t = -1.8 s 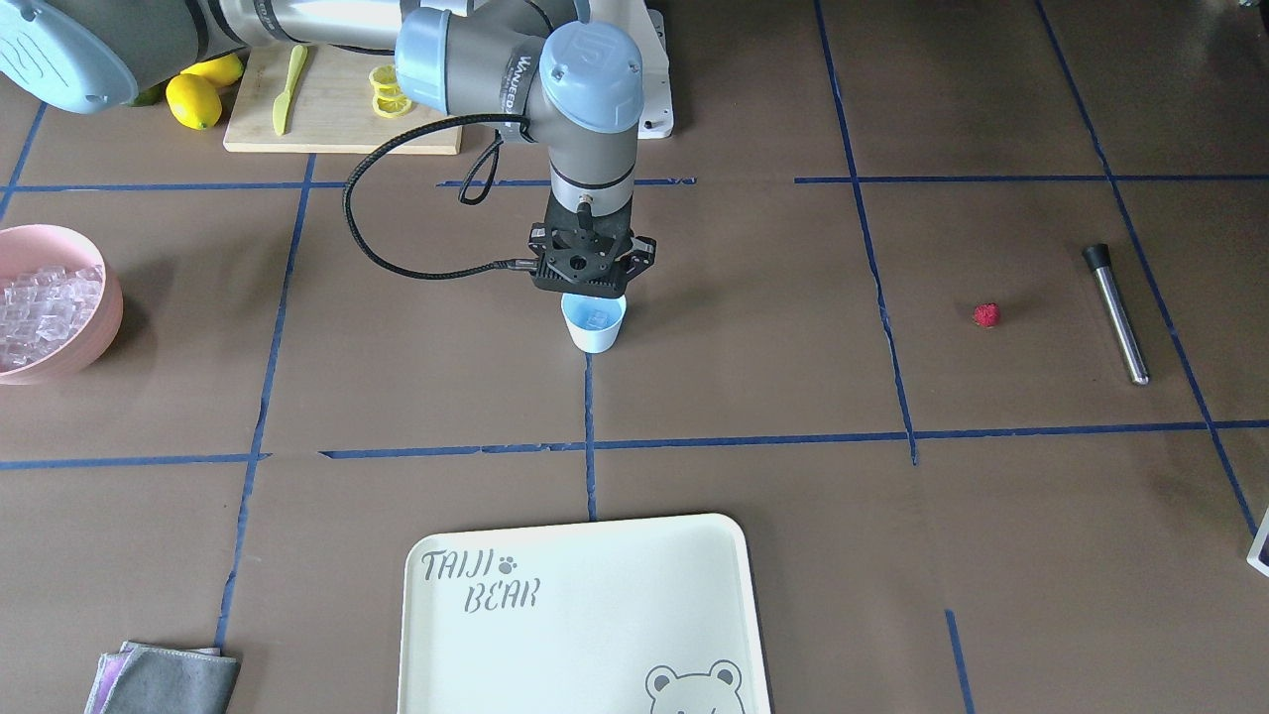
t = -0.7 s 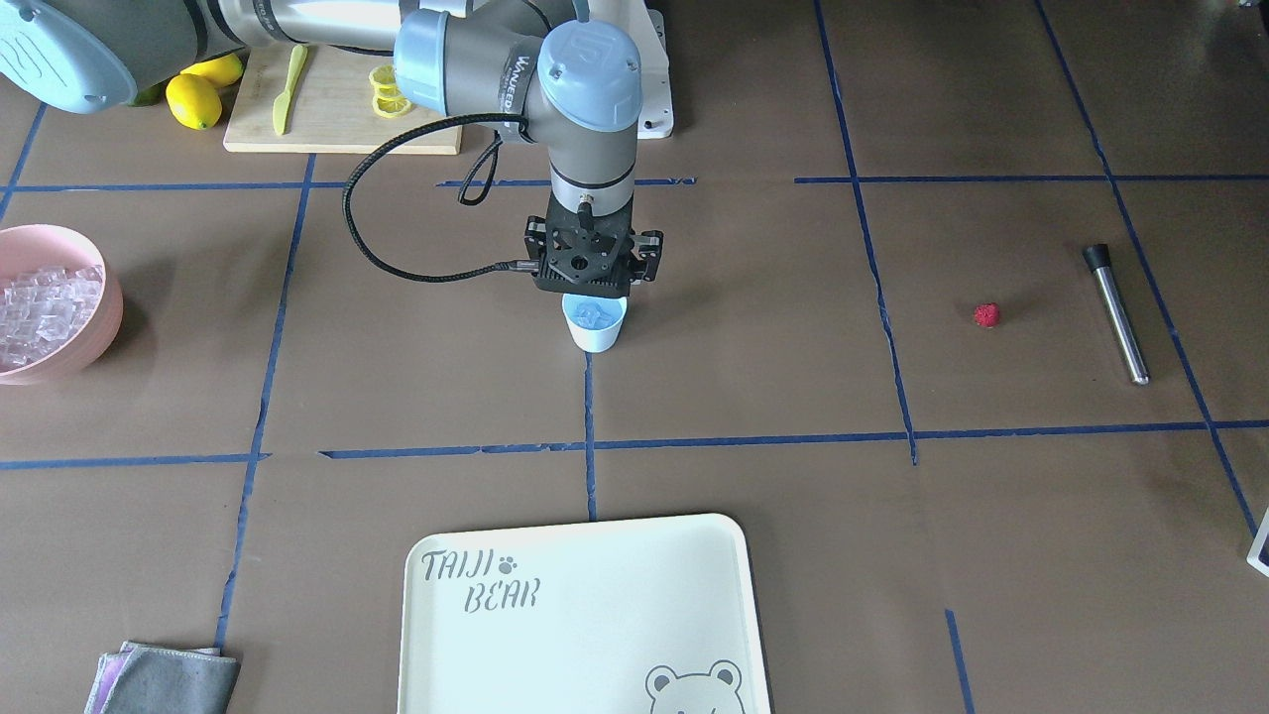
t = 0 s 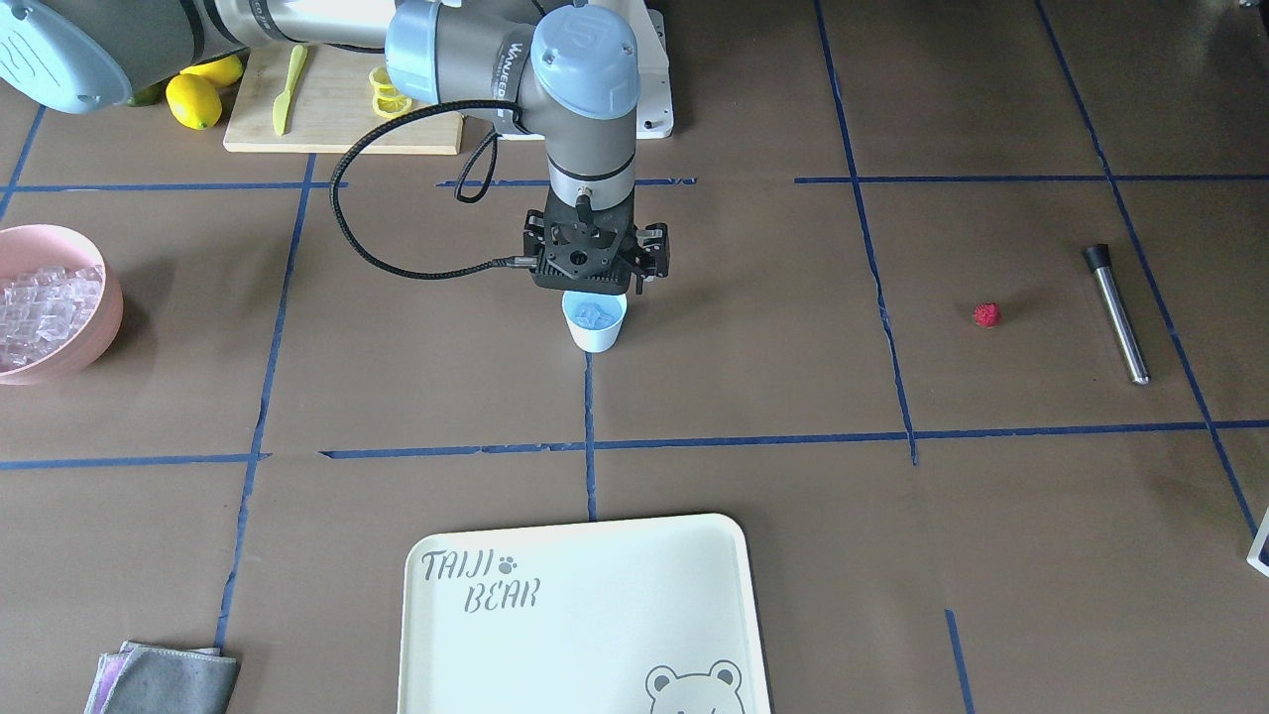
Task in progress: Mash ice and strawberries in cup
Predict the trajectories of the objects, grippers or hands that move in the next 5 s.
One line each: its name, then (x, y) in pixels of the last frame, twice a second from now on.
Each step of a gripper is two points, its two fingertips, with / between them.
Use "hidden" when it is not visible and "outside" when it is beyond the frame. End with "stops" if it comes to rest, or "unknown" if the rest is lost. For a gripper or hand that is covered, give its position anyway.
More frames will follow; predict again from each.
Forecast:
red strawberry: (986, 315) (986, 315) (986, 315) (986, 315) (986, 315) (986, 315) (985, 315) (984, 309) (962, 287) (870, 281) (752, 293)
robot's left gripper: outside outside (1184, 278)/(1116, 271) (1074, 300)/(1010, 300) (1034, 311)/(972, 313) (1021, 320)/(960, 323) (1015, 321)/(956, 324) (995, 325)/(971, 326) (970, 291)/(948, 293) (880, 276)/(854, 278) (757, 288)/(731, 293)
robot's right gripper: (635, 292)/(561, 284) (599, 305)/(519, 298) (408, 331)/(317, 333) (163, 333)/(61, 346) (28, 325)/outside (10, 322)/outside (8, 322)/outside (8, 320)/outside outside outside outside

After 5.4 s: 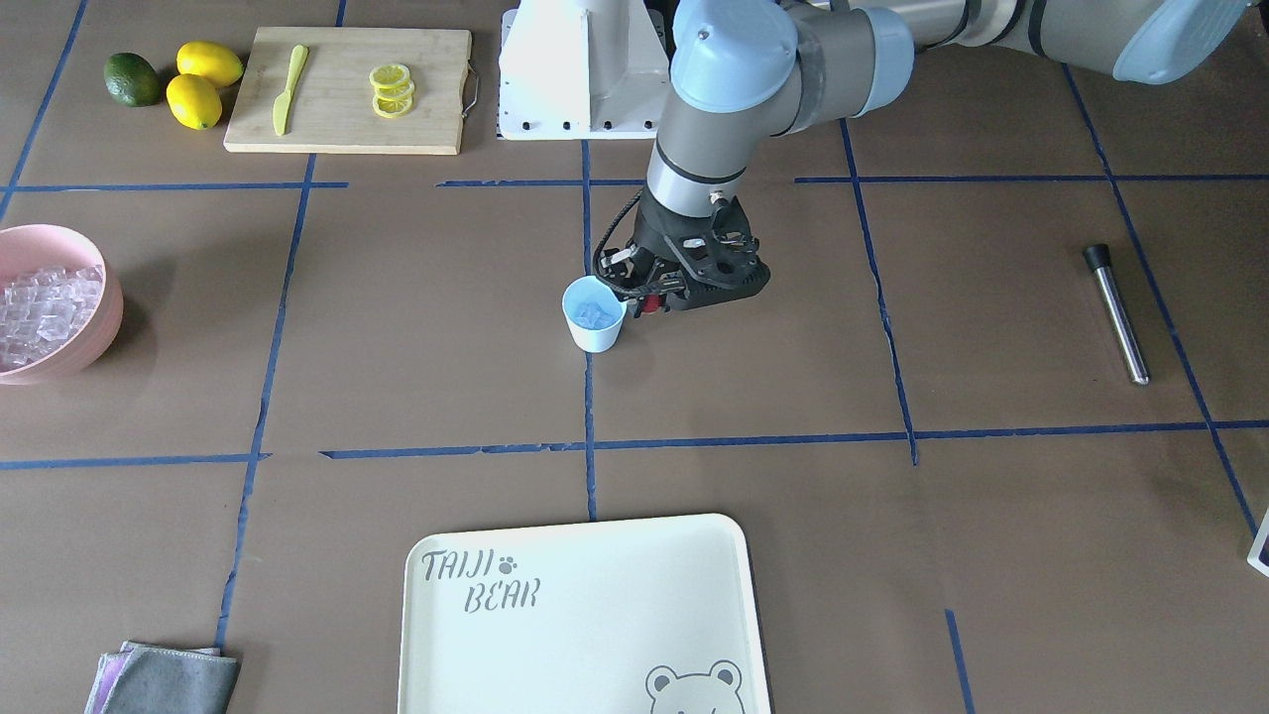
red strawberry: (648, 303) (613, 294) (589, 288) hidden hidden hidden (601, 319) stops
robot's left gripper: (657, 309)/(632, 314) (624, 303)/(599, 307) (612, 292)/(588, 296) (606, 293)/(582, 296) (602, 296)/(578, 300) (609, 296)/(566, 303) (626, 291)/(554, 301) (670, 305)/(596, 316) (795, 281)/(717, 288) (987, 278)/(905, 276) (1176, 264)/(1091, 257)

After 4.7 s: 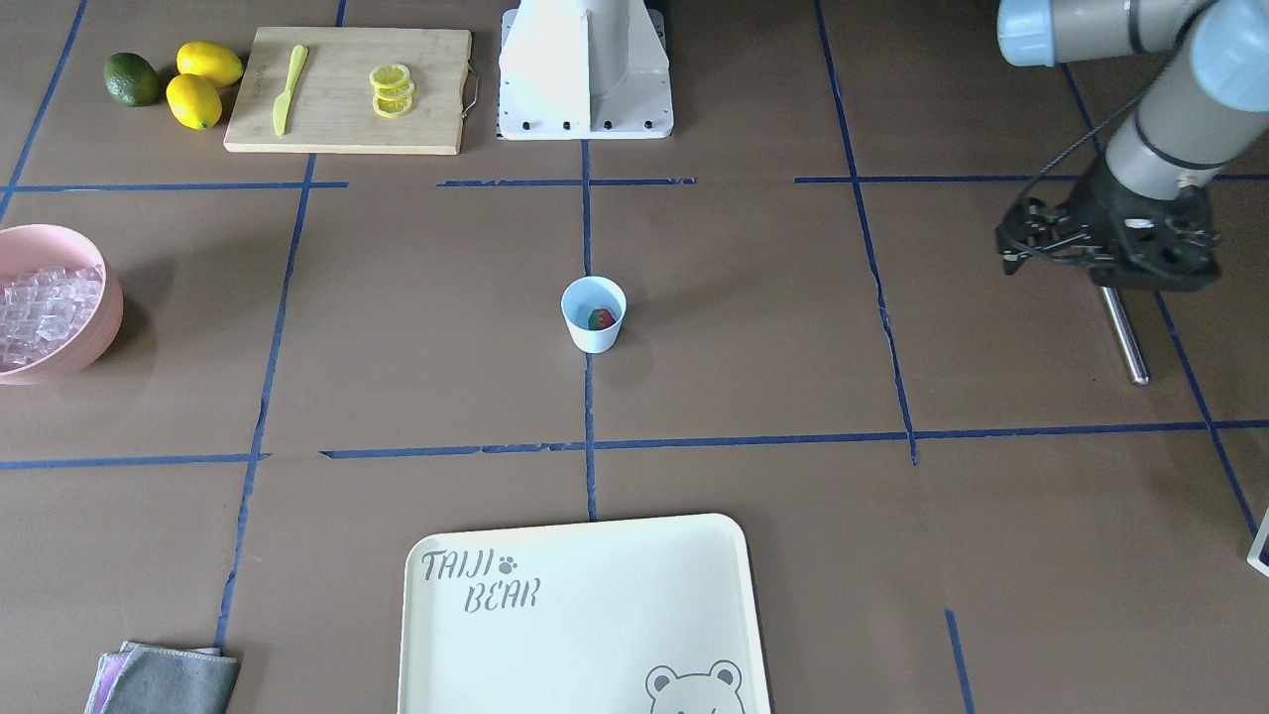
steel muddler with black tip: (1116, 311) (1116, 311) (1116, 311) (1116, 311) (1116, 311) (1116, 311) (1116, 311) (1113, 311) (1059, 315) (988, 320) (916, 325)
robot's left gripper: (1094, 275)/(1009, 271) (1198, 271)/(1116, 265) (1207, 314)/(1138, 316) (1179, 346)/(1118, 353) (1162, 352)/(1102, 359) (1159, 353)/(1101, 359) (1155, 355)/(1099, 360) (1132, 360)/(1109, 362) (1112, 360)/(1093, 360) (1062, 371)/(1039, 365) (931, 359)/(904, 349)

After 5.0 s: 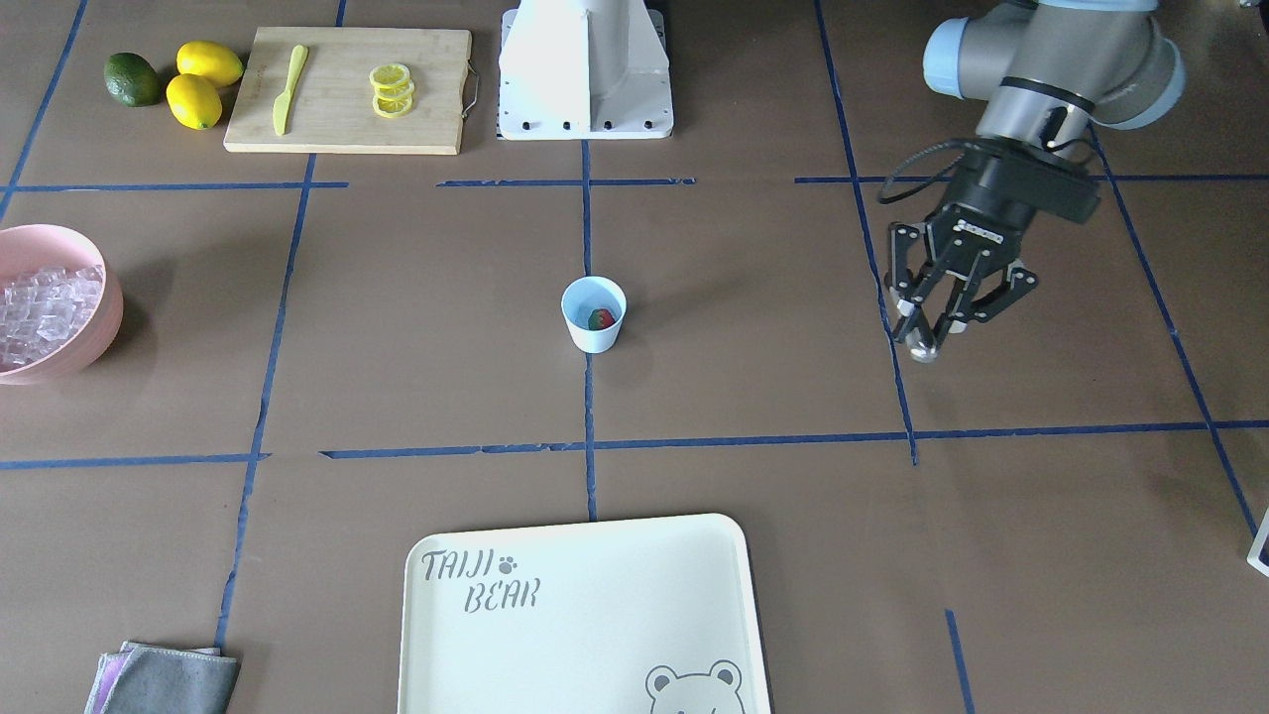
steel muddler with black tip: (914, 325) (820, 270) (726, 215) (666, 225) (618, 254) (604, 265) (598, 271) (593, 277) (586, 251) (580, 225) (573, 199)
robot's left gripper: (926, 357)/(899, 347) (820, 277)/(793, 262) (750, 216)/(723, 197) (659, 200)/(633, 184) (615, 246)/(590, 230) (600, 269)/(577, 253) (588, 262)/(566, 246) (592, 275)/(570, 260) (595, 290)/(574, 275) (587, 274)/(565, 258) (568, 208)/(544, 189)

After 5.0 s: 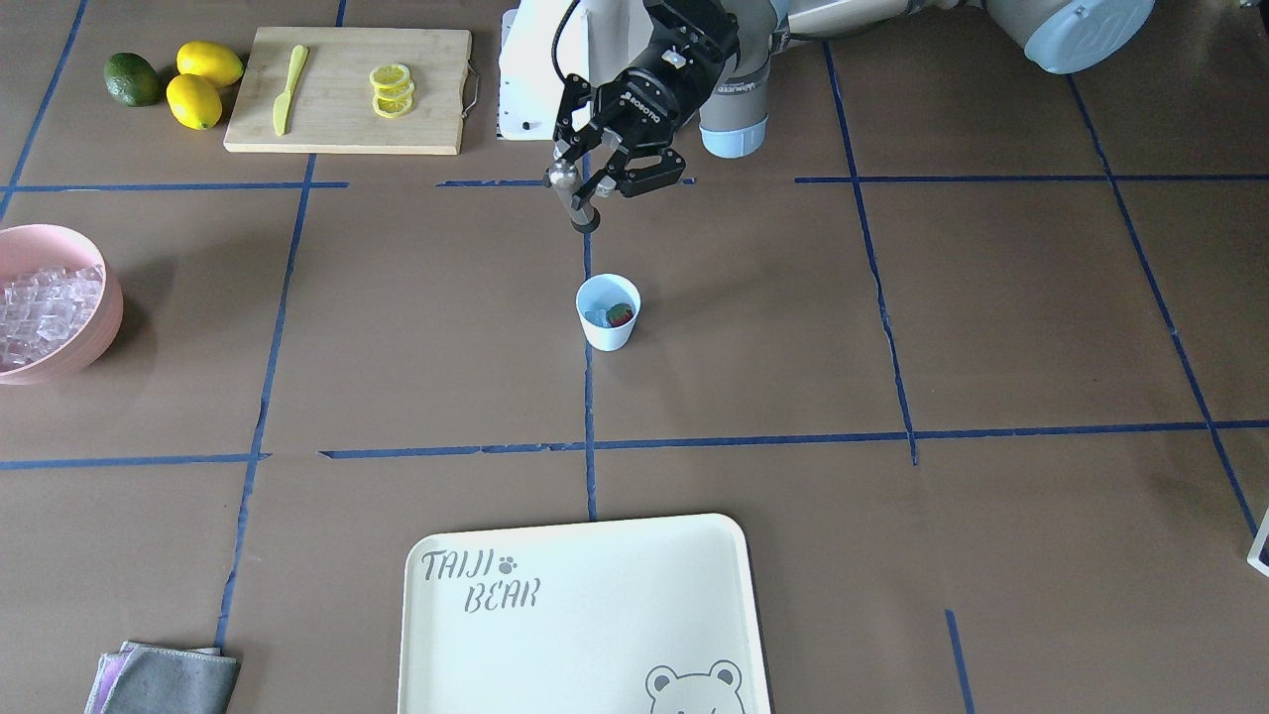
steel muddler with black tip: (573, 198) (680, 256) (786, 314) (900, 321) (1015, 313) (1130, 306) (1144, 303) (1152, 301) (1150, 301) (1130, 313) (1130, 313)
robot's left gripper: (568, 205)/(544, 186) (615, 201)/(587, 179) (782, 346)/(755, 327) (954, 420)/(931, 412) (1098, 384)/(1077, 384) (1149, 360)/(1128, 362) (1166, 350)/(1145, 351) (1164, 355)/(1144, 355) (1163, 354)/(1142, 354) (1184, 347)/(1132, 349) (1195, 338)/(1127, 338)

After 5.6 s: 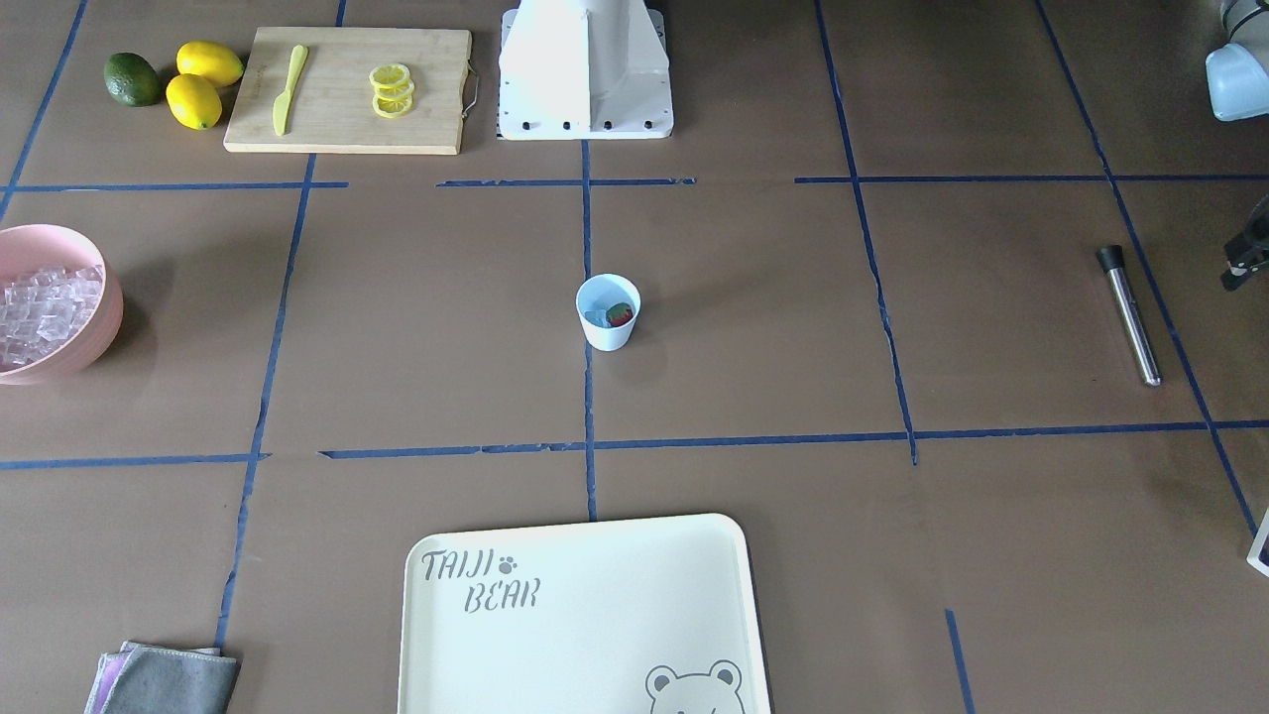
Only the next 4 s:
robot's left gripper: outside/(1226, 288) outside outside outside outside outside outside stops

